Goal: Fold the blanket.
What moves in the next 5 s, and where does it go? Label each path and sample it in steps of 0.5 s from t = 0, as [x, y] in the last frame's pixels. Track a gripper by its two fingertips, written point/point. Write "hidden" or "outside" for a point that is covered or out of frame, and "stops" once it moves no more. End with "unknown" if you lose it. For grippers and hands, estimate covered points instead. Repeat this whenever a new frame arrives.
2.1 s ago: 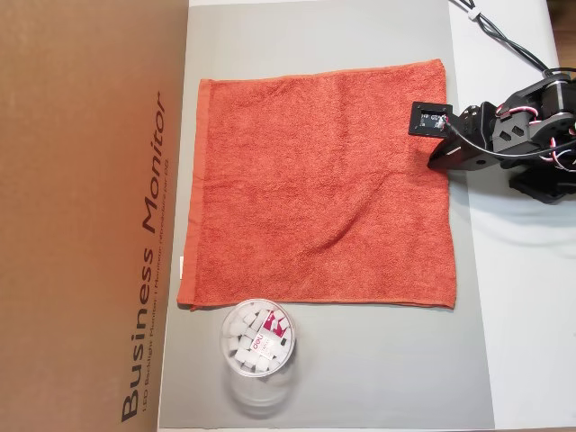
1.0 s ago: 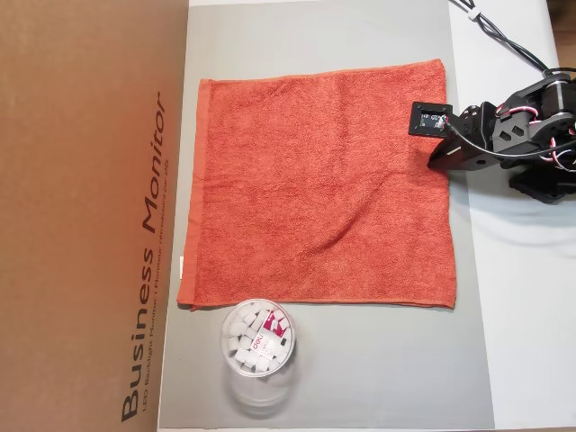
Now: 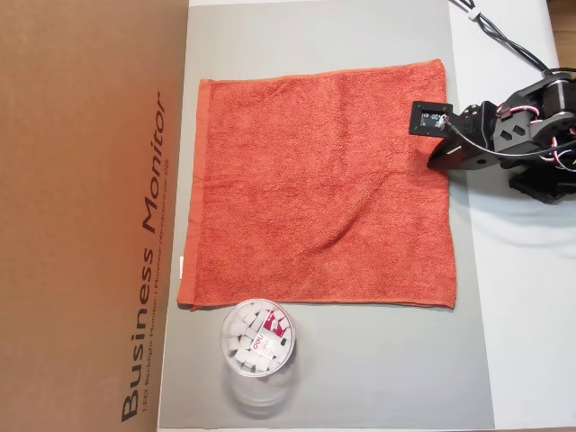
black robot gripper: [429, 161]/[428, 166] [440, 189]/[441, 195] [450, 218]/[453, 223] [455, 240]/[464, 246] [450, 251]/[471, 260] [446, 263]/[478, 274] [443, 286]/[477, 295] [437, 286]/[471, 295] [424, 277]/[458, 287] [419, 289]/[452, 296] [420, 292]/[446, 297]

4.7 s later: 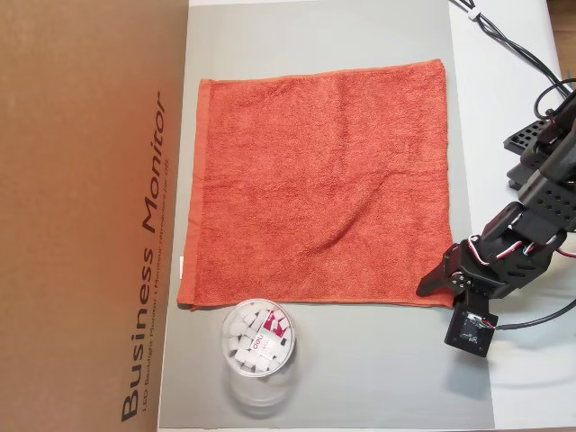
orange-red towel: [320, 187] [322, 188] [325, 190] [329, 183] [335, 186] [343, 191] [335, 182] [309, 162] [302, 158] [296, 155] [292, 151]
black robot gripper: [418, 293]/[451, 300] [422, 292]/[443, 296] [426, 290]/[435, 292] [441, 277]/[447, 278] [447, 281]/[454, 281] [452, 280]/[459, 280] [415, 235]/[422, 242] [379, 151]/[377, 170] [335, 112]/[333, 125] [294, 78]/[291, 86] [265, 66]/[262, 72]

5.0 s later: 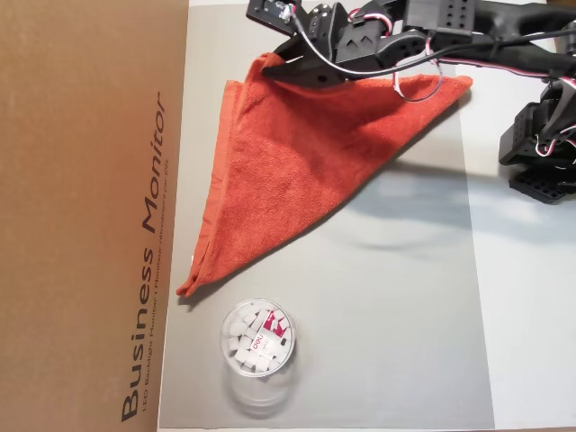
orange-red towel: [292, 151] [287, 149] [283, 148] [280, 142] [279, 137] stops
black robot gripper: [265, 66]/[262, 72] [255, 71]/[252, 76] [246, 75]/[243, 80] [240, 74]/[237, 78] [245, 63]/[238, 69] [255, 39]/[242, 53] [260, 39]/[251, 53] [264, 45]/[260, 53] [267, 45]/[264, 52] [283, 2]/[279, 7] outside

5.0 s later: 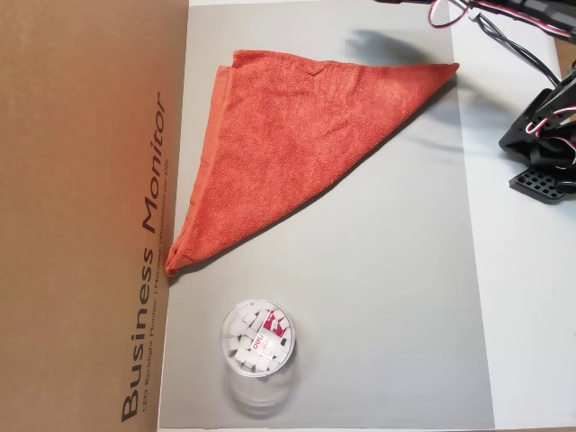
black robot gripper: outside [413, 0]/[410, 0] [427, 25]/[427, 27] [438, 41]/[442, 43] [451, 47]/[461, 50] [450, 55]/[464, 60] [434, 66]/[452, 74] [421, 76]/[443, 84] [419, 79]/[440, 85] [416, 81]/[431, 86] [418, 81]/[425, 85]

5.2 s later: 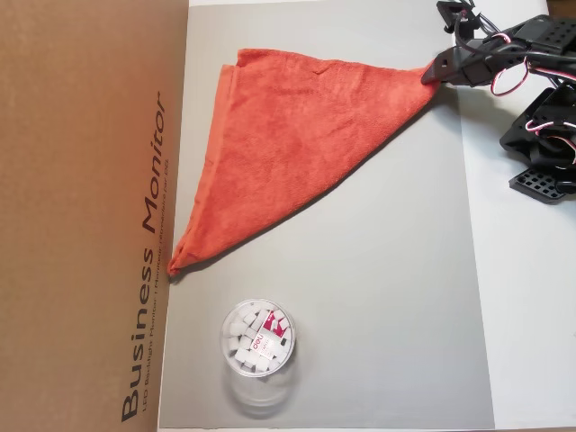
orange-red towel: [284, 133] [304, 127] [321, 115] [337, 97] [332, 95] [322, 104] [314, 125] [308, 139] [308, 141] stops
black robot gripper: [421, 80]/[424, 84] [439, 56]/[441, 60] outside outside outside outside [307, 52]/[299, 74] [290, 139]/[293, 157] [289, 167]/[296, 182] [294, 187]/[302, 201] [299, 208]/[307, 221]

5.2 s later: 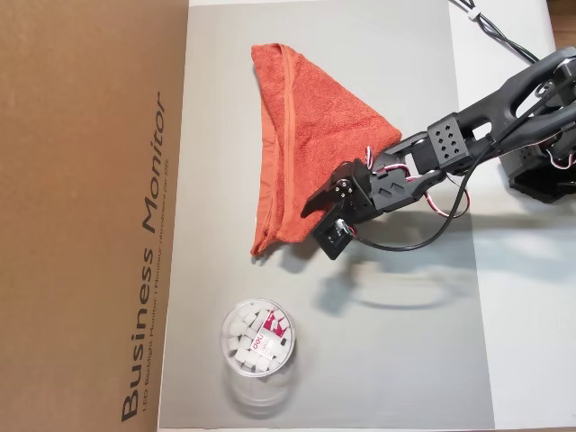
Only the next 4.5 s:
black robot gripper: [301, 216]/[310, 229] [283, 208]/[292, 221] [276, 209]/[287, 224] [271, 218]/[284, 236] [274, 225]/[288, 245] [277, 224]/[292, 247] [281, 189]/[289, 208] [298, 157]/[299, 167] [334, 143]/[333, 152] [374, 135]/[372, 142]

